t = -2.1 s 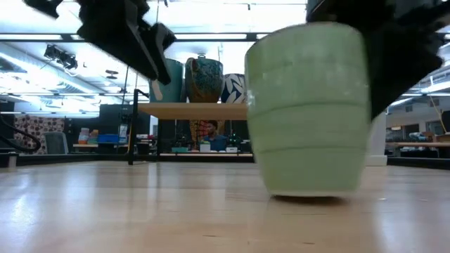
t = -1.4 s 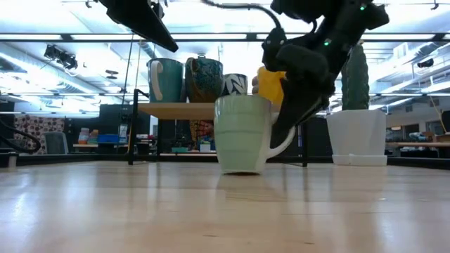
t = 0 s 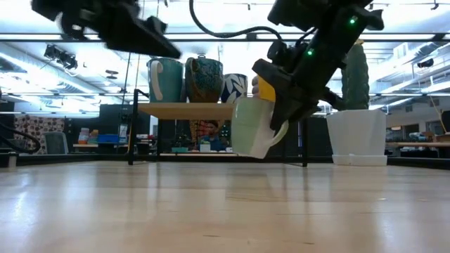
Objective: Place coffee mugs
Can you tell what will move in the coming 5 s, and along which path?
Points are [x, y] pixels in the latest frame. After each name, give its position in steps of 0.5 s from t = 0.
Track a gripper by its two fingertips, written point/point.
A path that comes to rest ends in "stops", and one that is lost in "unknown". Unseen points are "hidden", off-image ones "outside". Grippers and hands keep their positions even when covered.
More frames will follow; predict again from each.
light green mug: [255, 129] [243, 104] [230, 79] [231, 70] [236, 74] [238, 79] [239, 82] stops
robot's left gripper: [187, 54]/[180, 53] [143, 34]/[135, 29] [134, 46]/[127, 41] [134, 45]/[127, 40] [128, 39]/[117, 33] [126, 38]/[115, 31] [126, 38]/[115, 31] stops
robot's right gripper: [272, 126]/[277, 127] [251, 97]/[257, 100] [236, 75]/[242, 77] [243, 63]/[249, 64] [242, 74]/[248, 75] [244, 78]/[250, 79] [241, 79]/[248, 80] [232, 76]/[246, 79] [229, 77]/[244, 80] [230, 77]/[244, 78] [233, 76]/[246, 76]

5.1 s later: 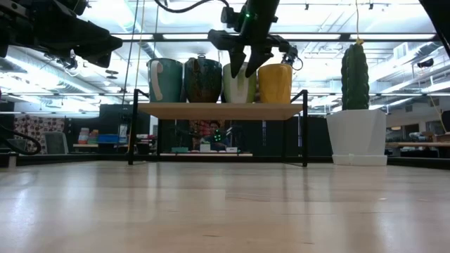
robot's left gripper: [125, 41]/[114, 34] [125, 41]/[113, 33] [118, 33]/[104, 25] [118, 21]/[106, 13] [126, 27]/[117, 19] [109, 26]/[97, 15] [102, 23]/[89, 12] [98, 17]/[85, 4] [99, 16]/[88, 6] stops
robot's right gripper: [233, 76]/[246, 76] [239, 76]/[251, 75] [241, 60]/[253, 61] [250, 51]/[261, 54] [253, 49]/[257, 57] [291, 41]/[292, 51] [296, 45]/[296, 57] [323, 25]/[318, 38] [326, 42]/[323, 53] stops

